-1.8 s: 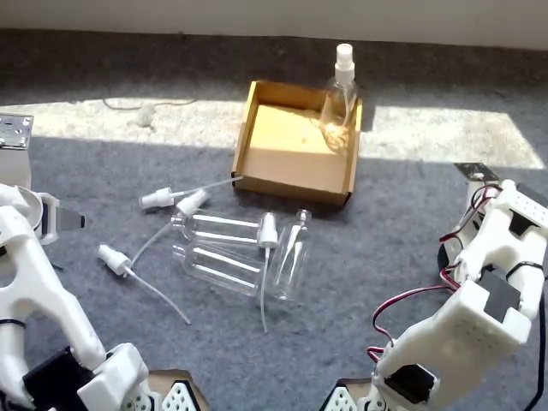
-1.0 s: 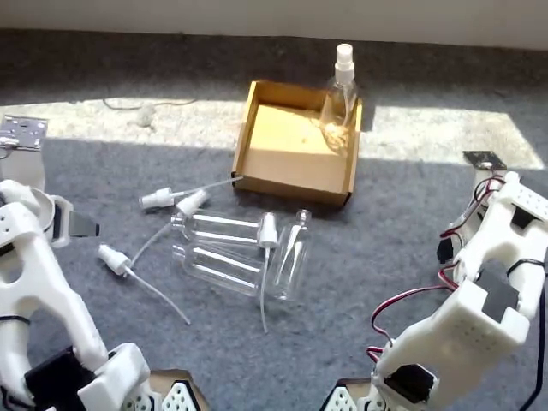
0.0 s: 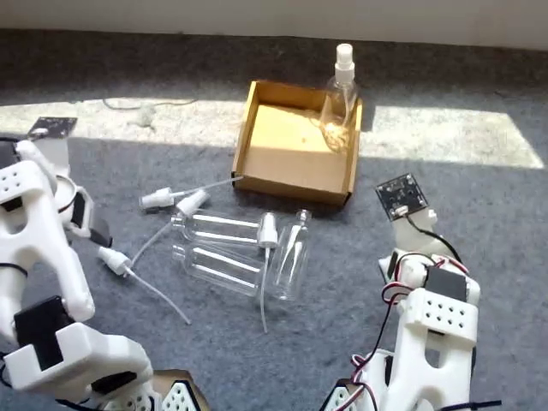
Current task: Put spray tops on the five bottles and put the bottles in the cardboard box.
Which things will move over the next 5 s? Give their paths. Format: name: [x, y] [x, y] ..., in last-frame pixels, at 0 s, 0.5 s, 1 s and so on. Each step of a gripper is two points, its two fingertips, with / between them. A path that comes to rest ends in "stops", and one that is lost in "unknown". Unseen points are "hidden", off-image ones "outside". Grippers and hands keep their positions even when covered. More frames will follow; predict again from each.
white spray top with tube: [133, 276] [134, 277] [133, 279] [131, 282] [136, 218] [141, 154] [171, 118] [231, 124] [259, 147] [274, 198] [269, 210]
clear plastic bottle: hidden hidden hidden hidden hidden hidden [265, 227] [271, 235] [273, 237] [277, 245] [277, 243]
left gripper: [110, 242]/[67, 241] [130, 251]/[92, 262] [132, 257]/[104, 270] [123, 260]/[107, 271] [136, 192]/[115, 199] [150, 125]/[124, 128] [185, 88]/[156, 87] [247, 101]/[218, 95] [278, 127]/[249, 121] [296, 187]/[264, 173] [289, 183]/[242, 162]
right gripper: [387, 278]/[423, 267] [384, 283]/[420, 272] [383, 285]/[419, 274] [383, 285]/[419, 274] [328, 262]/[365, 246] [273, 238]/[311, 218] [242, 227]/[279, 203] [244, 231]/[281, 206] [246, 235]/[283, 208] [254, 256]/[291, 220] [253, 248]/[290, 217]

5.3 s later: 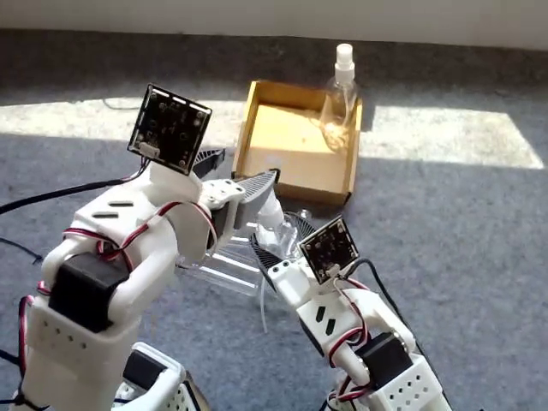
white spray top with tube: [270, 218] [271, 222] [270, 219] [271, 222] [298, 184] [323, 147] [321, 161] [327, 188] [329, 189] [331, 199] [336, 164]
clear plastic bottle: [277, 241] [278, 243] [277, 242] [278, 244] [297, 213] [315, 183] [310, 194] [316, 223] [317, 221] [313, 223] [323, 188]
left gripper: [277, 171]/[223, 152] [270, 181]/[220, 162] [277, 168]/[225, 147] [271, 178]/[221, 159] [262, 201]/[214, 181] [264, 227]/[219, 204] [304, 253]/[261, 220] [305, 257]/[264, 222] [311, 273]/[275, 238] [311, 276]/[277, 239] [306, 271]/[269, 235]
right gripper: [253, 236]/[289, 214] [253, 239]/[289, 217] [253, 238]/[289, 215] [253, 240]/[288, 218] [272, 199]/[313, 185] [291, 159]/[336, 154] [288, 175]/[334, 172] [295, 205]/[342, 202] [295, 205]/[344, 202] [294, 210]/[344, 202] [305, 171]/[349, 166]

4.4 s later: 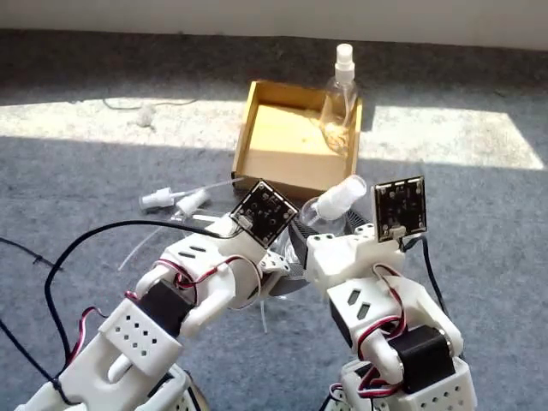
white spray top with tube: [330, 206] [335, 171] [341, 135] [345, 107] [344, 108] [343, 108] [341, 111] [340, 116] [341, 114] [344, 109] [345, 107]
clear plastic bottle: [312, 229] [321, 195] [330, 161] [337, 134] [336, 134] [335, 134] [334, 137] [334, 141] [335, 140] [336, 136] [337, 135]
left gripper: [313, 277]/[278, 240] [307, 272]/[271, 236] [301, 266]/[264, 232] [296, 262]/[258, 229] stops
right gripper: [292, 218]/[342, 210] [303, 179]/[348, 173] [314, 139]/[353, 137] [323, 108]/[357, 108] [321, 107]/[355, 107] [320, 107]/[354, 107] [319, 112]/[353, 111] [319, 119]/[352, 118] [320, 115]/[353, 115] [324, 106]/[356, 107] [325, 102]/[356, 105]

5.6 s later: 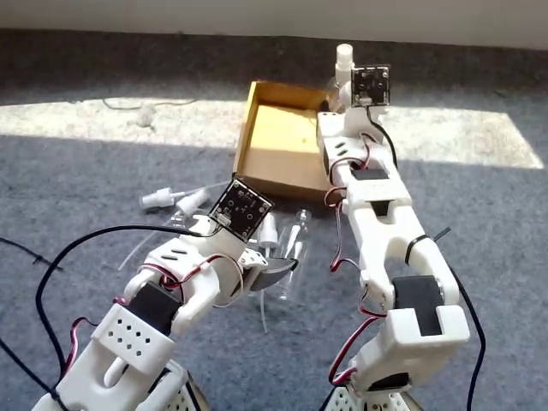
white spray top with tube: [344, 106] [342, 106] [342, 111] [342, 116] [342, 117] hidden [342, 118] hidden [342, 118] stops
clear plastic bottle: [289, 257] [289, 257] [289, 257] [289, 257] [289, 257] [289, 257] [289, 257] [289, 257] [289, 257] [292, 270] [335, 287]
left gripper: [296, 262]/[258, 229] [296, 262]/[258, 229] [296, 262]/[258, 229] [296, 262]/[258, 229] [296, 262]/[258, 229] [296, 262]/[258, 229] [296, 262]/[258, 229] [205, 220]/[150, 212] [135, 271]/[82, 270] stops
right gripper: [325, 103]/[355, 104] [321, 103]/[353, 104] [322, 104]/[361, 106] [323, 106]/[368, 108] [323, 106]/[373, 108] [324, 96]/[387, 99] [330, 62]/[397, 65] [295, 137]/[353, 133] [283, 220]/[330, 216] [289, 233]/[324, 231] [330, 243]/[364, 241]

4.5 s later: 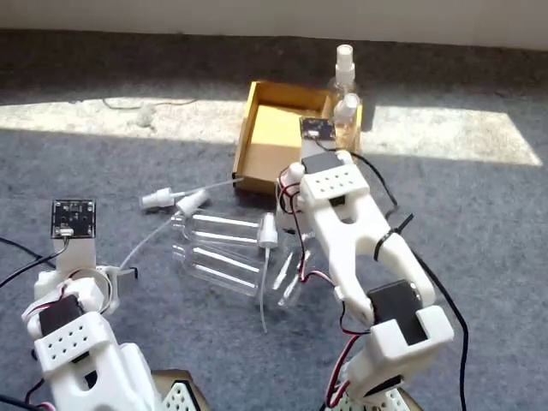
clear plastic bottle: [292, 270] [335, 287] [376, 294] [404, 265] [415, 277] [429, 273] hidden hidden [475, 250] stops
left gripper: [137, 272]/[84, 271] [136, 269]/[82, 269] [139, 265]/[85, 264] [158, 261]/[102, 259] [163, 271]/[108, 270] [163, 271]/[108, 270] [164, 275]/[110, 273] stops
right gripper: [289, 233]/[324, 231] [330, 243]/[364, 241] [368, 246]/[402, 243] [390, 233]/[428, 227] [392, 267]/[428, 246] [402, 267]/[438, 254] [428, 257]/[464, 254] [442, 257]/[476, 251] [449, 249]/[481, 238] [446, 248]/[478, 233] [439, 248]/[472, 232]

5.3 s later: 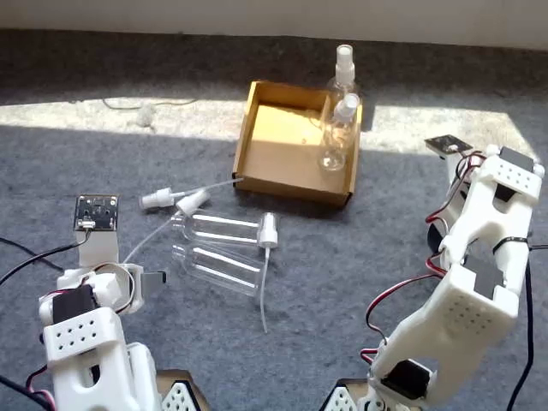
clear plastic bottle: [468, 250] [469, 244] [470, 239] [471, 233] [467, 233] stops
white spray top with tube: [266, 256] [266, 256] [266, 256] [266, 256] [266, 256] [266, 256] [265, 257] [261, 259] [259, 259] [259, 259] [258, 241]
clear plastic bottle: [219, 229] [219, 229] [219, 229] [219, 229] [219, 229] [219, 229] [212, 231] [198, 236] [188, 240] [173, 242] [171, 243]
clear plastic bottle: [220, 267] [220, 267] [220, 267] [220, 267] [220, 267] [220, 267] [219, 268] [216, 271] [214, 273] [213, 272] [188, 271]
left gripper: [165, 277]/[110, 274] [162, 258]/[107, 258] [159, 239]/[104, 241] [156, 221]/[101, 225] [293, 241]/[249, 216] [314, 249]/[276, 226] [308, 243]/[265, 228] [289, 237]/[246, 224] [278, 240]/[238, 228] [272, 247]/[241, 241] [274, 223]/[255, 216]
right gripper: [435, 247]/[468, 231] [437, 237]/[471, 225] [439, 227]/[473, 218] [441, 218]/[475, 212] [432, 217]/[467, 210] [432, 218]/[467, 211] [432, 218]/[467, 211] [432, 218]/[467, 211] [430, 218]/[465, 210] stops

